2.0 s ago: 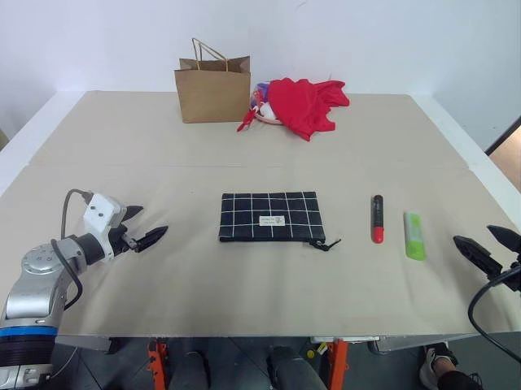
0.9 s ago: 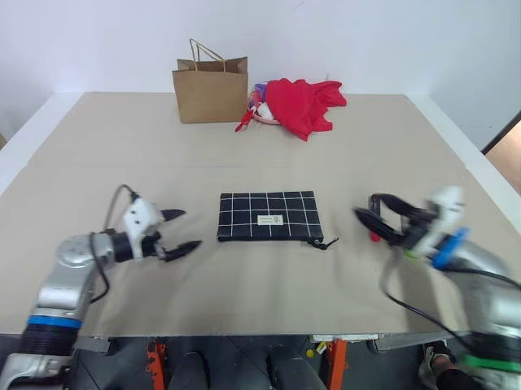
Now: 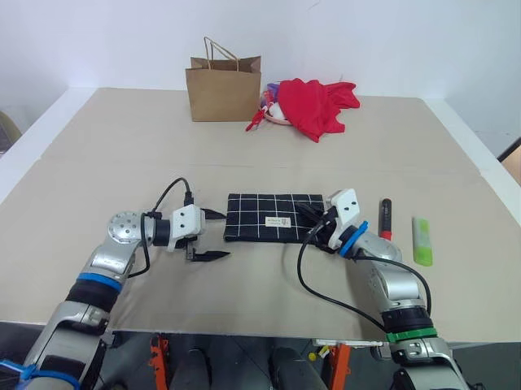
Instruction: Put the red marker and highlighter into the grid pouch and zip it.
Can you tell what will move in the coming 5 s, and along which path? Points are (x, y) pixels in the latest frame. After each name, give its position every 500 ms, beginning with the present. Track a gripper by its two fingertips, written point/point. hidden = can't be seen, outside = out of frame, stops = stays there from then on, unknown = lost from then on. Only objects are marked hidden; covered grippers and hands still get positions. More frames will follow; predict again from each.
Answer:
black grid zipper pouch: (276, 218) (276, 218) (283, 220) (282, 221) (287, 220) (284, 221) (285, 220) (294, 220) stops
left gripper: (227, 217)/(230, 253) (234, 203)/(240, 241) (244, 220)/(245, 238) (246, 229)/(245, 235) (248, 223)/(247, 229) (246, 225)/(245, 231) (247, 225)/(247, 230) (258, 221)/(256, 226) stops
right gripper: (294, 206)/(299, 203) (291, 208)/(295, 206) (304, 205)/(316, 194) (329, 222)/(358, 200) (314, 273)/(337, 241) (326, 249)/(334, 241) (315, 239)/(319, 234) (268, 223)/(272, 219) (249, 219)/(255, 213) (275, 230)/(290, 211) (334, 212)/(358, 193)

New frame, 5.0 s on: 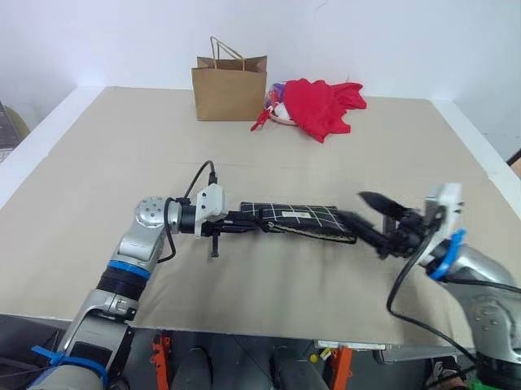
black marker with red cap: (390, 225) (391, 225) (389, 225) (367, 229) (348, 237) (329, 245) (333, 245) (337, 247) (329, 238) hidden hidden
left gripper: (260, 221)/(259, 227) (260, 221)/(258, 227) (260, 223)/(259, 228) (262, 222)/(260, 228) (263, 223)/(261, 229) (265, 223)/(263, 229) (265, 225)/(264, 230) (266, 226)/(265, 232) (269, 227)/(267, 234) (268, 227)/(266, 234) (265, 227)/(263, 233)
right gripper: (334, 212)/(358, 193) (366, 221)/(401, 220) (368, 224)/(389, 223) (358, 234)/(372, 229) (347, 245)/(358, 237) (335, 257)/(343, 245) (341, 257)/(349, 245) (348, 259)/(356, 246) (321, 253)/(336, 230) (354, 252)/(380, 229) (418, 238)/(455, 238)

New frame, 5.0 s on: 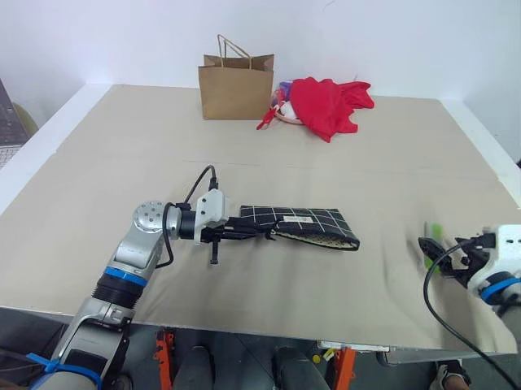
green highlighter: (434, 247) (399, 235) (355, 220) (332, 260) (337, 250) (343, 251) (331, 244) (313, 241) hidden hidden hidden
right gripper: (418, 238)/(455, 238) (388, 237)/(416, 232) (352, 233)/(368, 219) (336, 275)/(344, 258) (339, 263)/(349, 248) (346, 263)/(356, 248) (332, 253)/(344, 240) (342, 275)/(341, 246) (289, 248)/(297, 208) (268, 232)/(269, 227) (314, 236)/(316, 231)

